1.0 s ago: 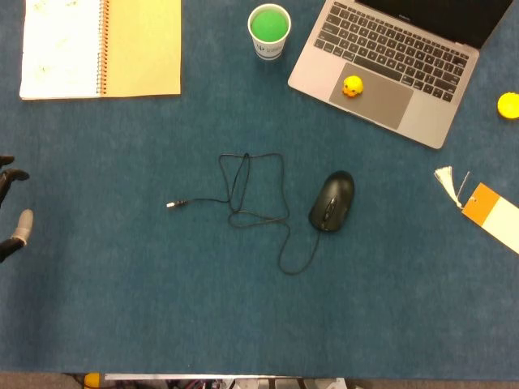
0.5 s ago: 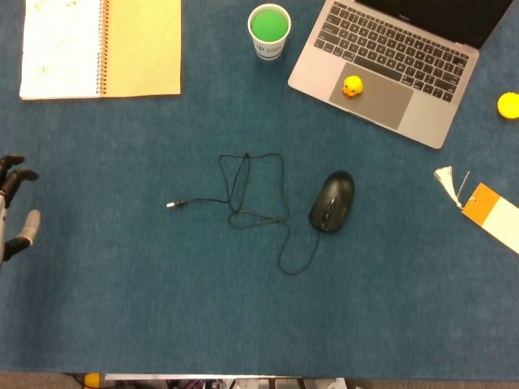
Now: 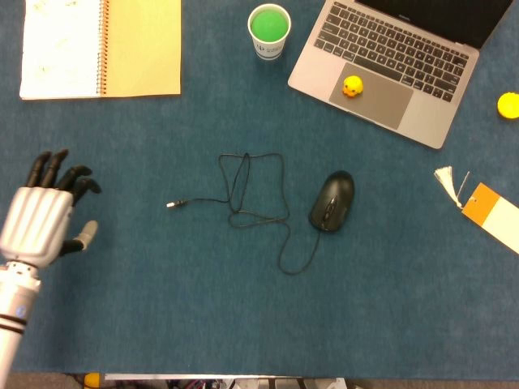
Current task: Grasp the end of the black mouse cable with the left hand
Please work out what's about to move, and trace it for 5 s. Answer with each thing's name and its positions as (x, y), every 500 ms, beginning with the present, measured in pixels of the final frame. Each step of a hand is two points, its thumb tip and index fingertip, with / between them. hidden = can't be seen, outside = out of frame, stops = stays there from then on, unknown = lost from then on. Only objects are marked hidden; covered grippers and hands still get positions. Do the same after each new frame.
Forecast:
black mouse cable: (255, 204) (255, 204) (255, 204) (255, 204) (255, 204) (255, 204) (255, 204) (253, 207) (252, 206) (262, 212) (277, 222)
five-fingered robot hand: (93, 222)/(99, 191) (138, 222)/(144, 192) (162, 214)/(167, 188) (169, 212)/(172, 190) (175, 212)/(177, 197) (178, 211)/(178, 199) (178, 209)/(178, 202) (177, 208)/(178, 203) (176, 193)/(177, 188) (198, 193)/(199, 187) (234, 203)/(235, 197)

